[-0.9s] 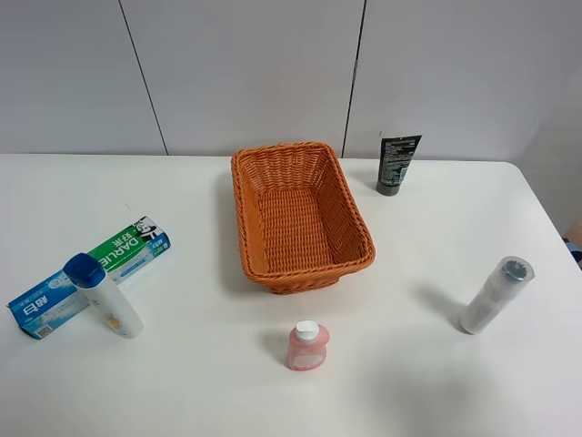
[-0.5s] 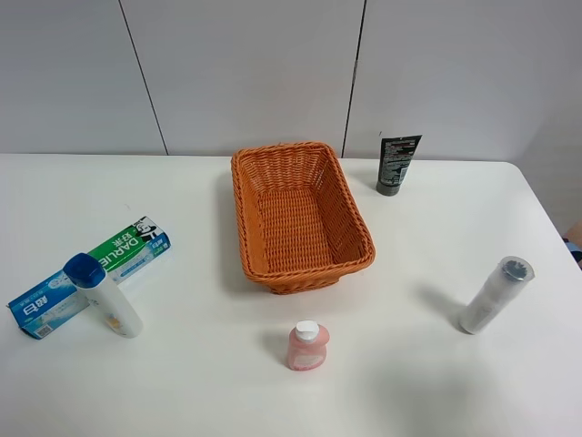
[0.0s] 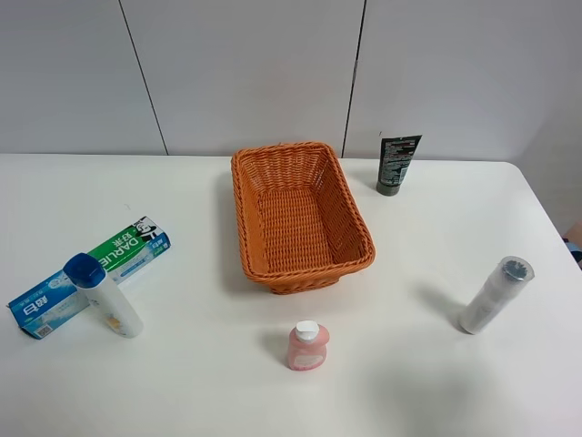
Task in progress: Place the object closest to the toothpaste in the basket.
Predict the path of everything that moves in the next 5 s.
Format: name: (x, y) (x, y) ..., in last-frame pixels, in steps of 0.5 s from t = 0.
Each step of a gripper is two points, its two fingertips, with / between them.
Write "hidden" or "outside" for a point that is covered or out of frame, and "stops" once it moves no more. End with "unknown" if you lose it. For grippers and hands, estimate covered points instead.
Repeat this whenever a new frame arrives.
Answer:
white shampoo bottle with blue cap: (104, 296) (104, 296) (104, 296) (104, 296) (104, 296) (104, 296) (106, 294) (109, 293) (104, 287) (102, 265) (117, 233)
black robot gripper: outside (68, 245)/(67, 233) (87, 251)/(86, 239) (107, 268)/(106, 257) (106, 274)/(105, 263) (100, 271)/(97, 258) (116, 277)/(113, 264) (150, 288)/(146, 276) (143, 274)/(140, 261) (127, 250)/(123, 235) (130, 217)/(126, 201)

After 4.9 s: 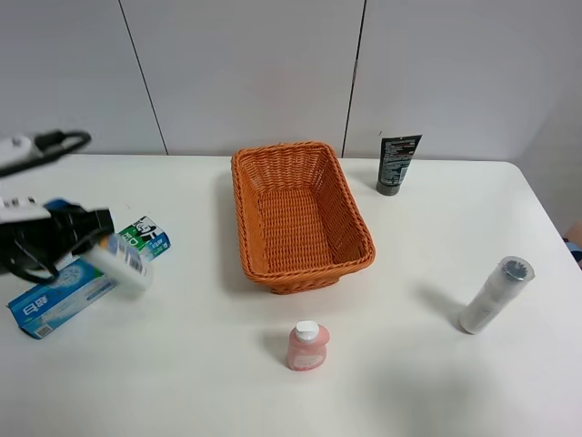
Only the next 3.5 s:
white shampoo bottle with blue cap: (100, 246) (204, 167) (249, 206) (256, 223) (256, 223) (275, 219) (295, 215) (294, 216)
black robot gripper: (113, 229)/(108, 214) (223, 151)/(219, 135) (283, 182)/(281, 165) (262, 100)/(259, 84) outside outside outside outside

